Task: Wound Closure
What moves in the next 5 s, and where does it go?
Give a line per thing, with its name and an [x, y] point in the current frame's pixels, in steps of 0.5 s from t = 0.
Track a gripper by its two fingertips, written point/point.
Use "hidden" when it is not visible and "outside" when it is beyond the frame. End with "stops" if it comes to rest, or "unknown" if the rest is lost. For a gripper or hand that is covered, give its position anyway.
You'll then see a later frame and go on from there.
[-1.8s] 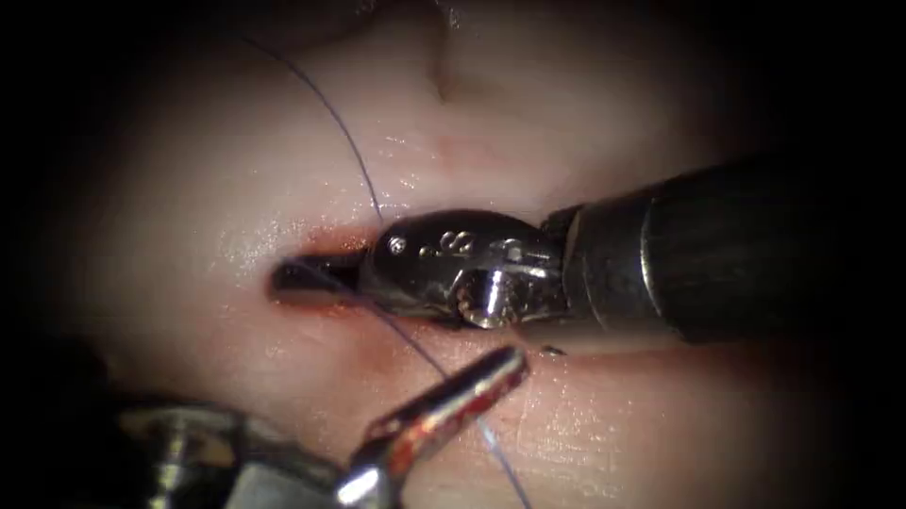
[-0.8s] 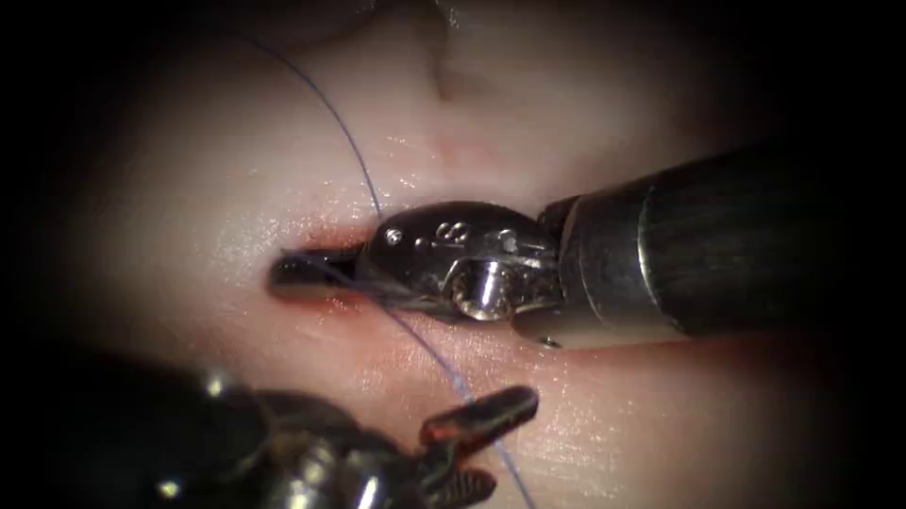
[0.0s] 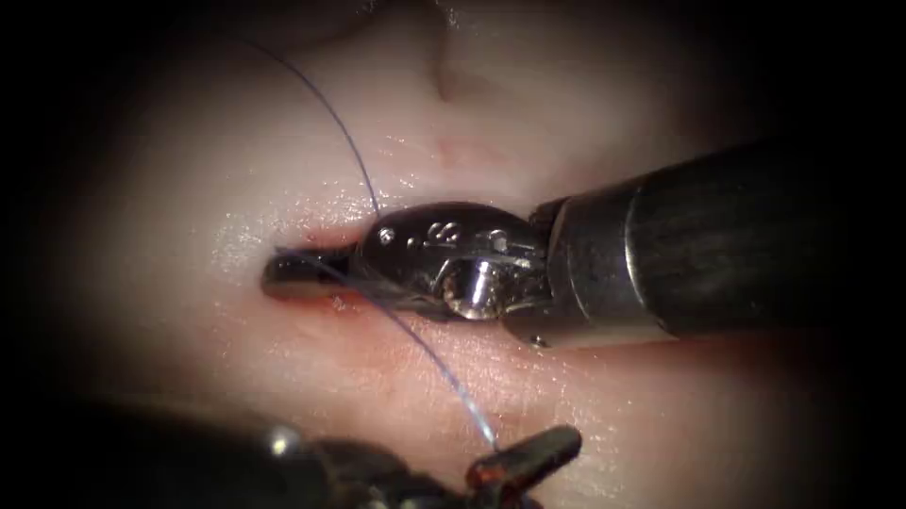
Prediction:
blue suture thread: [361, 273] [334, 273] [302, 293] [269, 314] [285, 322] [299, 328] [303, 335] [285, 339] [277, 345] [299, 331] [374, 270]
left gripper: [576, 438]/[539, 507] [515, 465]/[507, 493] [328, 411]/[324, 439] [140, 356]/[142, 385] [286, 393]/[285, 423] [408, 426]/[405, 457] [368, 396]/[364, 428] [251, 364]/[249, 396] [217, 325]/[215, 359] [265, 282]/[262, 315] [426, 132]/[424, 166]
right gripper: [266, 266]/[263, 281] [269, 266]/[265, 283] [323, 278]/[318, 340] [378, 290]/[371, 397] [262, 242]/[256, 299] [144, 228]/[140, 245] [110, 310]/[112, 330] [122, 403]/[129, 421] [138, 437]/[150, 458] [163, 410]/[187, 453] [282, 333]/[323, 411]

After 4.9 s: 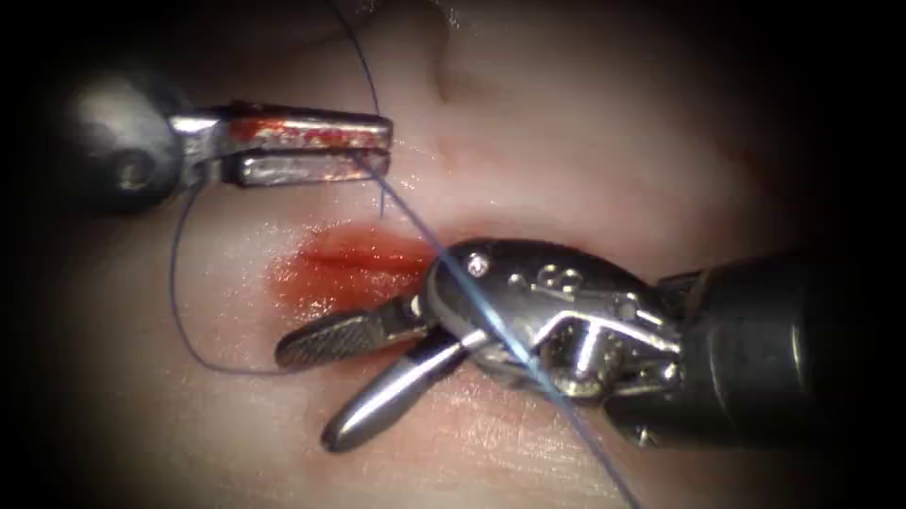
blue suture thread: [361, 274] [426, 252] [459, 235] [466, 229] [439, 243] [414, 264] [390, 274] [375, 272] [361, 266] [352, 266] [381, 277]
left gripper: [391, 131]/[388, 165] [568, 133]/[567, 167] [584, 74]/[584, 105] [531, 33]/[530, 59] [423, 64]/[423, 85] [329, 128]/[329, 149] [275, 185]/[276, 208] [280, 276]/[281, 298] [302, 375]/[302, 399] [313, 365]/[313, 394] [352, 245]/[352, 275]
right gripper: [278, 355]/[326, 444] [301, 244]/[313, 281] [208, 265]/[215, 335] [154, 307]/[172, 413] [199, 306]/[231, 415] [242, 234]/[270, 334] [274, 200]/[301, 295] [274, 180]/[286, 272] [270, 165]/[261, 254] [267, 176]/[243, 266] [253, 203]/[222, 292]

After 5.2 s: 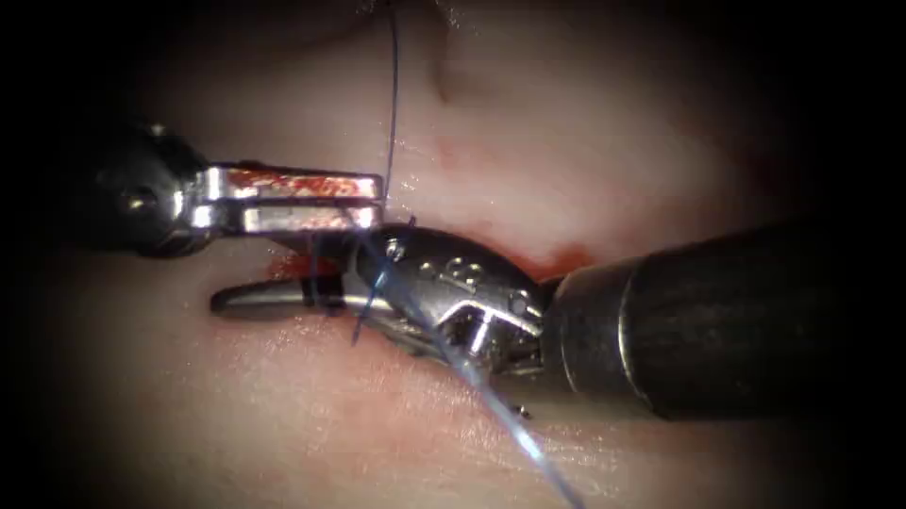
blue suture thread: [401, 283] [413, 283] [413, 287] [405, 296] [397, 301] [384, 301] [370, 299] [380, 300] [403, 304] [418, 308] [425, 303]
left gripper: [381, 187]/[379, 216] [395, 118]/[395, 143] [399, 110]/[398, 132] [372, 147]/[371, 167] [335, 169]/[334, 189] [301, 204]/[300, 224] [278, 249]/[277, 270] [301, 279]/[301, 300] [350, 300]/[350, 321] [377, 291]/[377, 312] [378, 269]/[377, 290]
right gripper: [246, 216]/[212, 304] [227, 245]/[205, 342] [219, 273]/[214, 378] [233, 271]/[239, 379] [254, 244]/[260, 351] [264, 228]/[270, 334] [273, 214]/[281, 318] [300, 196]/[295, 293] [338, 180]/[310, 264] [399, 170]/[350, 240] [429, 154]/[371, 206]

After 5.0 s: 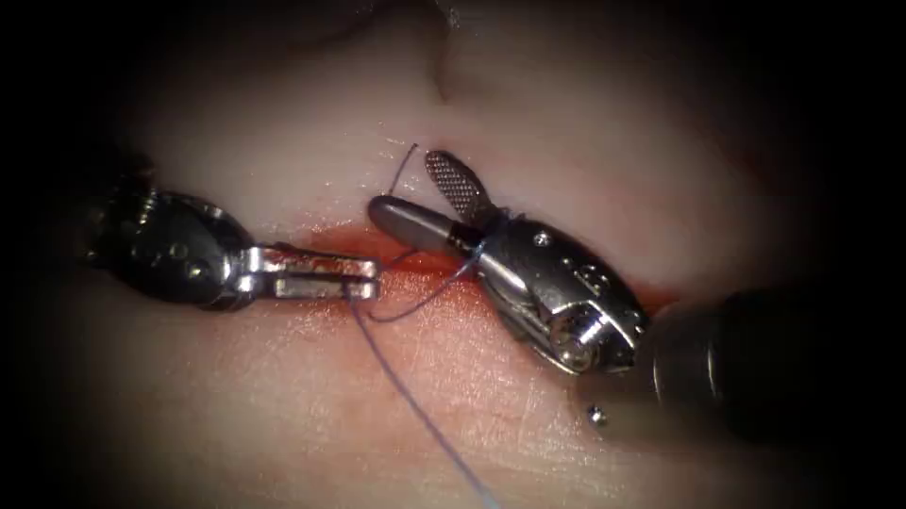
blue suture thread: [425, 303] [413, 297] [416, 303] [418, 305] [439, 262] [439, 254] [452, 254] [466, 254] stops
left gripper: [378, 269]/[377, 290] [375, 270]/[374, 291] [360, 264]/[358, 286] [297, 174]/[297, 194] [327, 0]/[326, 11] outside outside outside outside outside outside
right gripper: [429, 154]/[371, 206] [368, 147]/[326, 184] [353, 192]/[345, 206] [362, 209]/[354, 225] [362, 256]/[357, 270] [327, 283]/[320, 296] [320, 326]/[313, 340] [314, 370]/[306, 384] [302, 405]/[293, 419] [283, 427]/[273, 443] [281, 441]/[268, 461]

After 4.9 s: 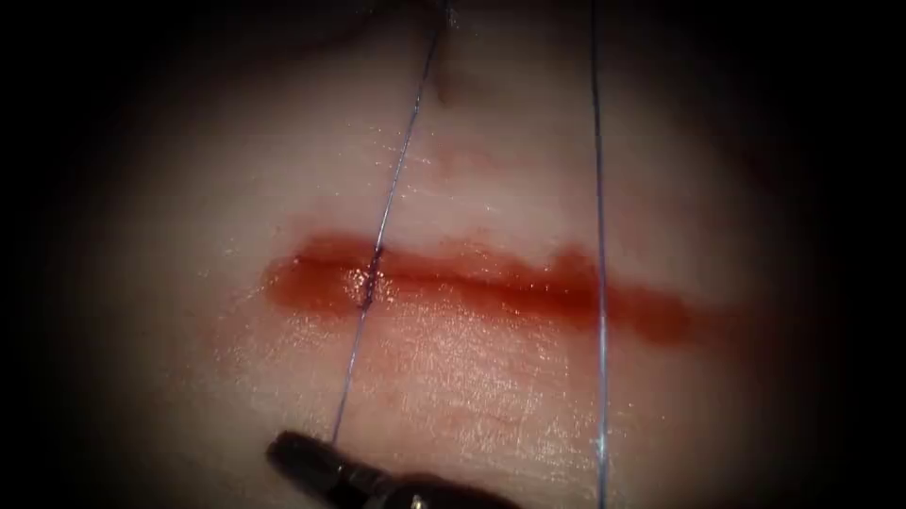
blue suture thread: [467, 257] [470, 264] [451, 263] [433, 262] [413, 269] [379, 318] [347, 322] [358, 329] [363, 332] [366, 339] [371, 354]
left gripper: outside outside outside outside [309, 57]/[316, 93] [286, 232]/[294, 262] [245, 297]/[252, 324] [256, 268]/[263, 293] [255, 258]/[262, 283] [248, 260]/[255, 284] [270, 273]/[275, 297]
right gripper: [278, 438]/[269, 452] [293, 452]/[265, 496] [299, 372]/[266, 436] [305, 292]/[268, 376] [287, 216]/[248, 311] [231, 164]/[212, 256] [208, 141]/[181, 232] [219, 175]/[224, 260] [231, 223]/[251, 293] [239, 292]/[266, 346] [250, 348]/[304, 421]

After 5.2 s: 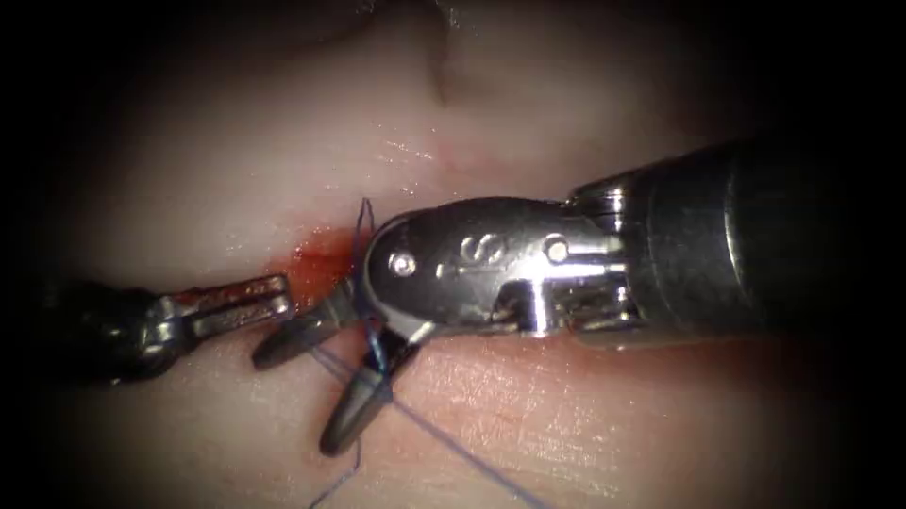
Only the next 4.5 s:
blue suture thread: [372, 359] [375, 378] [371, 375] [366, 371] [373, 352] [373, 338] [360, 331] [347, 323] [350, 314] [355, 307]
left gripper: [285, 281]/[290, 305] [281, 286]/[286, 310] [281, 298]/[287, 322] [275, 321]/[280, 344] outside outside outside outside outside outside
right gripper: [256, 362]/[327, 450] [301, 463]/[367, 507] [318, 497]/[331, 506] [335, 462]/[349, 477] [354, 376]/[367, 393] [366, 291]/[379, 307] [369, 226]/[382, 243] [364, 180]/[375, 198] [367, 151]/[376, 169] [369, 135]/[378, 154]

